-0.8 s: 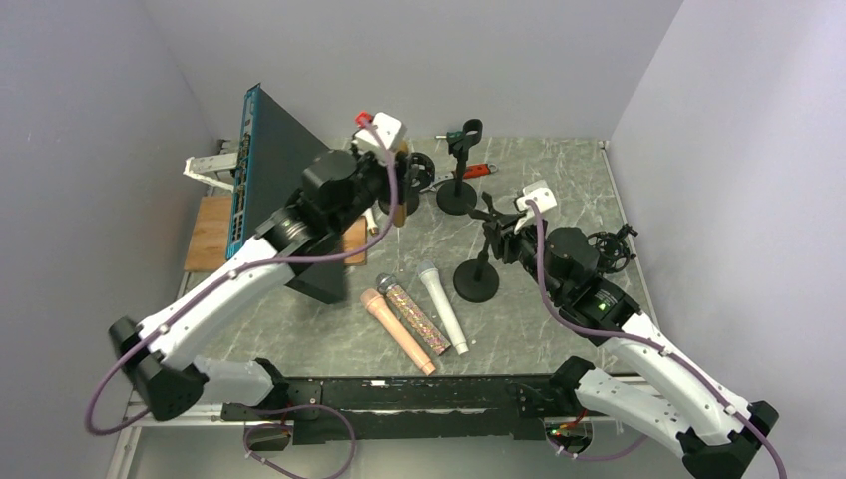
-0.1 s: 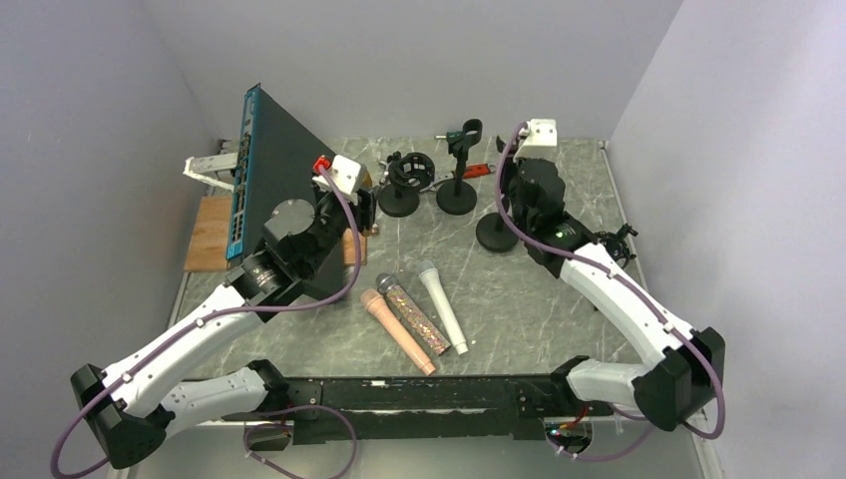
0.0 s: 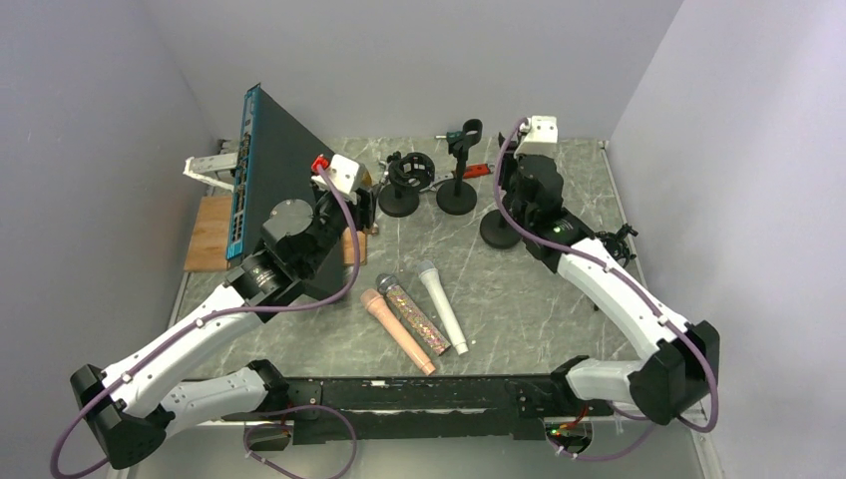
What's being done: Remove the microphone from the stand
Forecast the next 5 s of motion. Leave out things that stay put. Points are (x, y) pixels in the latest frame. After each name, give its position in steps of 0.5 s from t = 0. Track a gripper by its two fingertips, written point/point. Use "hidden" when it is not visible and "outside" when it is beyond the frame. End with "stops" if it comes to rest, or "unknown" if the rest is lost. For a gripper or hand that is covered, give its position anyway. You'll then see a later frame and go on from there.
gold microphone: (369, 202) (373, 202) (379, 202) (390, 211) (402, 221) (410, 227) (413, 231) (415, 231) (432, 248) (462, 280) (467, 294)
robot's left gripper: (356, 173)/(379, 183) (358, 172)/(381, 183) (370, 178)/(392, 189) (380, 183)/(401, 194) (402, 197)/(420, 208) (414, 205)/(430, 216) (416, 205)/(432, 216) (419, 203)/(434, 215) (408, 195)/(437, 216) (328, 158)/(363, 164) (349, 163)/(381, 172)
robot's right gripper: (509, 155)/(524, 156) (514, 163)/(529, 166) (512, 179)/(525, 183) (497, 187)/(526, 192) (497, 203)/(538, 205) (417, 259)/(446, 238) (399, 251)/(412, 240) (407, 245)/(416, 238) (429, 250)/(439, 244) (475, 284)/(486, 280) (466, 300)/(476, 296)

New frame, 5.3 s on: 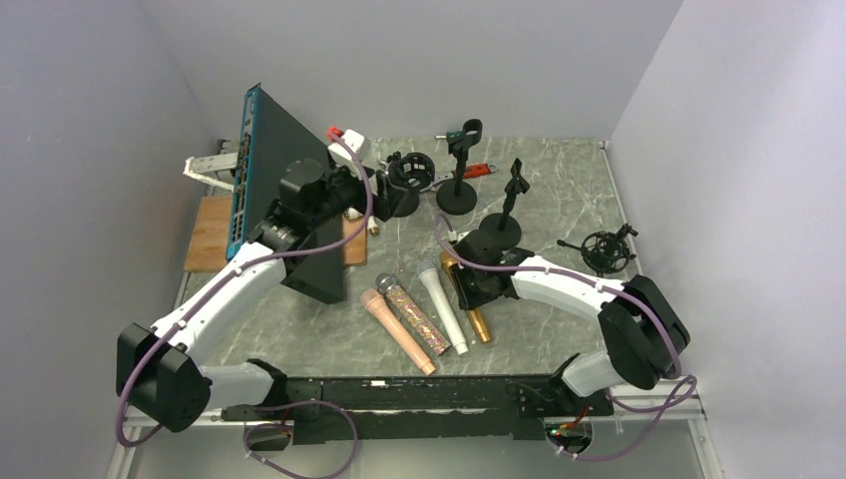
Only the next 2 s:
robot's left gripper: (374, 172)/(406, 190) (383, 173)/(416, 200) (388, 177)/(422, 205) (332, 239)/(357, 271) (365, 300)/(373, 329)
robot's right gripper: (464, 304)/(473, 300) (460, 306)/(476, 301) (457, 287)/(494, 279) (489, 280)/(523, 280) (491, 294)/(516, 296)

